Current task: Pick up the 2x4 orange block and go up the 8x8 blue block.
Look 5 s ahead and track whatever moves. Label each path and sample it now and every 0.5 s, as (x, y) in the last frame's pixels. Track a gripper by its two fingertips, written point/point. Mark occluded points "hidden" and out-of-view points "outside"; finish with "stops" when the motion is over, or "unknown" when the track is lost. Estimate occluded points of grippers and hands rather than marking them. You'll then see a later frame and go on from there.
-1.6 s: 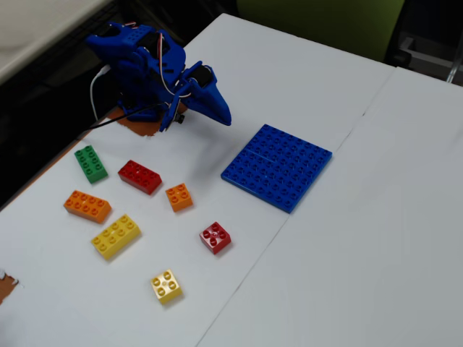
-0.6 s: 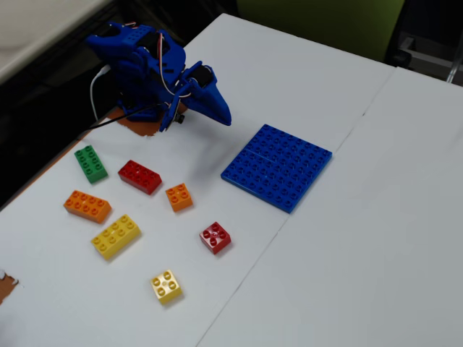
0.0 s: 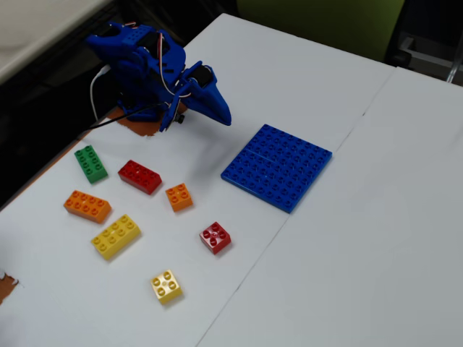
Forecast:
gripper: (228, 133)/(228, 133) (228, 133)/(228, 133) (235, 124)/(235, 124) (211, 118)/(211, 118) (161, 89)/(161, 89) (116, 116)/(116, 116) (76, 156)/(76, 156) (72, 194)/(84, 199) (70, 203)/(92, 213) (63, 217)/(85, 227) (69, 216)/(92, 226)

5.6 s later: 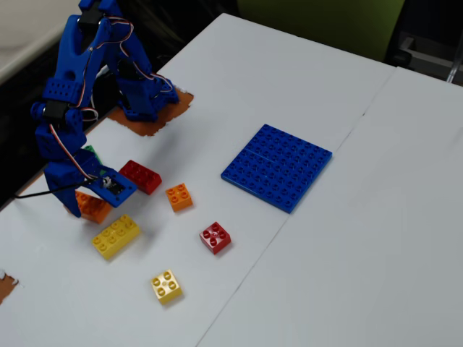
orange 2x4 block: (88, 207) (88, 207) (85, 206) (89, 194) (124, 167) (176, 143) (213, 132) (240, 130) (257, 132) (267, 135) (265, 134)
gripper: (77, 219)/(101, 229) (79, 222)/(96, 229) (78, 222)/(91, 227) (77, 210)/(89, 216) (111, 182)/(122, 187) (166, 156)/(177, 159) (214, 134)/(226, 135) (235, 139)/(248, 142) (250, 143)/(263, 149) (259, 146)/(271, 153) (256, 145)/(268, 152)

